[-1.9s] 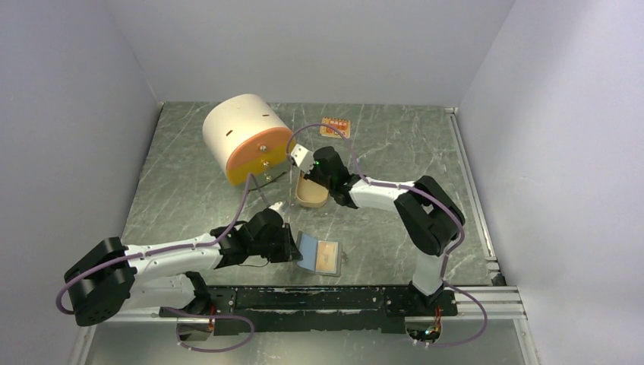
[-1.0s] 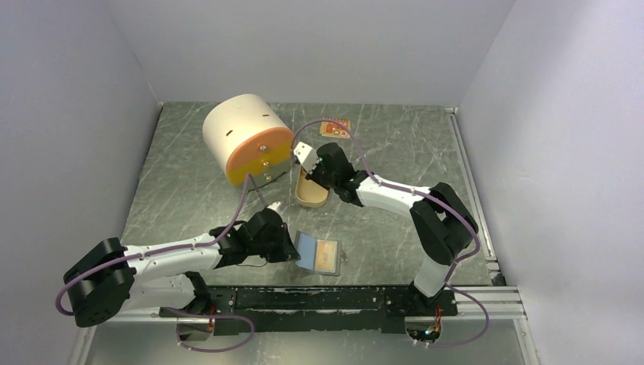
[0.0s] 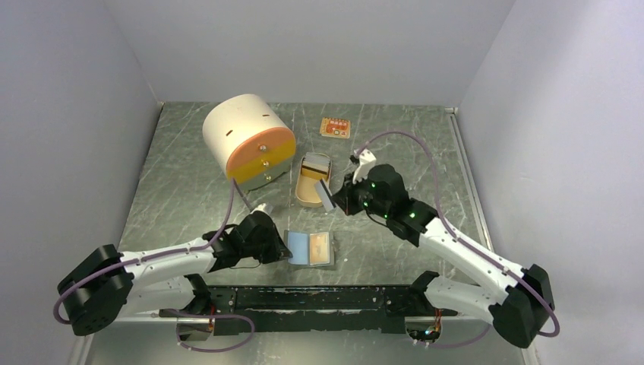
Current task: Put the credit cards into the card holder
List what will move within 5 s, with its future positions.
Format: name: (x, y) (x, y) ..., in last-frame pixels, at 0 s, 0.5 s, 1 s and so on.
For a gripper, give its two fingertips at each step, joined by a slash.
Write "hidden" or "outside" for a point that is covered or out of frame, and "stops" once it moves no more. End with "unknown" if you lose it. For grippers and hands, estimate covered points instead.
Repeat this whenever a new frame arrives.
gray card with black stripe: (325, 196) (319, 234) (317, 242) (316, 247) (314, 248) (312, 248) (310, 249) stops
robot's right gripper: (332, 197)/(332, 197) (322, 242)/(322, 242) (325, 247)/(325, 247) (324, 249)/(324, 249) (322, 250)/(322, 250) (320, 250)/(320, 250) (316, 253)/(319, 253) (313, 250)/(320, 251) (308, 251)/(315, 251) (306, 249)/(315, 250) (303, 247)/(309, 248)

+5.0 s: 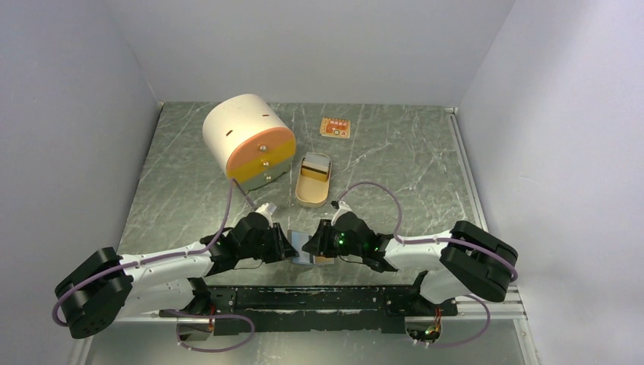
robot's left gripper: (294, 254)/(298, 253) (295, 252)/(299, 251) (299, 250)/(299, 250) (304, 249)/(304, 249) stops
robot's right gripper: (303, 248)/(308, 248) (317, 241)/(319, 241) (316, 243)/(318, 243) (313, 244)/(314, 244) (313, 244)/(314, 244) (313, 244)/(314, 244) (313, 244)/(314, 244) (317, 243)/(323, 243) (326, 237)/(333, 237) (326, 241)/(327, 241) (323, 240)/(324, 240)

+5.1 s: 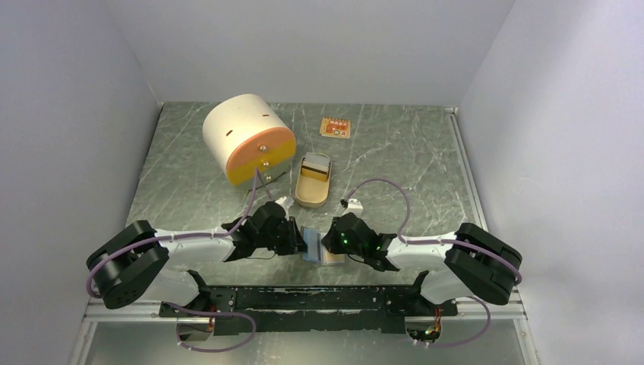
robot's right gripper: (322, 240)/(323, 240) (319, 241)/(320, 241) (309, 242)/(312, 242) (322, 243)/(330, 242) (329, 238)/(341, 237) (322, 222)/(338, 219) (319, 182)/(336, 172) (314, 174)/(325, 157) (316, 176)/(325, 158) (317, 172)/(324, 157) (319, 169)/(325, 157)

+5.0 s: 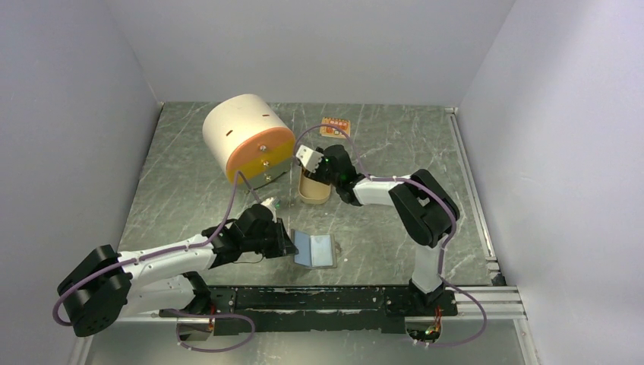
gold card with black stripe: hidden hidden (315, 165) (316, 166) (325, 205) (321, 234) (323, 241) stops
robot's right gripper: (319, 169)/(325, 157) (321, 163)/(326, 154) (321, 167)/(321, 167) (323, 173)/(323, 173) (332, 210)/(332, 210) (327, 238)/(327, 238) (328, 244)/(328, 244) stops

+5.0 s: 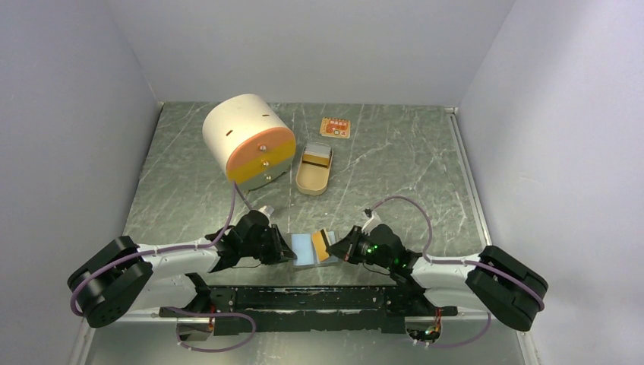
robot's left gripper: (294, 257)/(296, 256) (293, 257)/(295, 256) (293, 257)/(295, 257) (293, 258)/(295, 257) (293, 258)/(295, 257) (293, 257)/(295, 257) (294, 257)/(296, 256) (294, 257)/(296, 257) (298, 259)/(301, 258) (304, 256)/(304, 256) (306, 255)/(309, 254)
robot's right gripper: (327, 249)/(327, 249) (323, 252)/(324, 252) (321, 252)/(321, 252) (317, 254)/(319, 255) (313, 249)/(319, 252) (309, 252)/(317, 254) (309, 251)/(319, 253) (313, 251)/(324, 252) stops

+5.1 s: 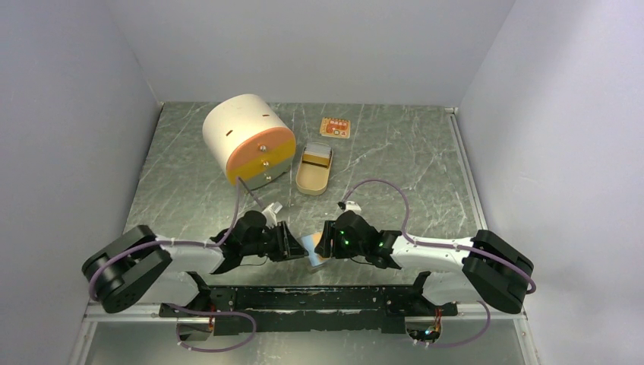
robot's right gripper: (316, 249)/(330, 249) (316, 249)/(330, 249) (317, 249)/(332, 249) (326, 248)/(343, 247) (316, 243)/(332, 241) (311, 248)/(324, 246) (322, 241)/(329, 240) (324, 245)/(329, 244) stops

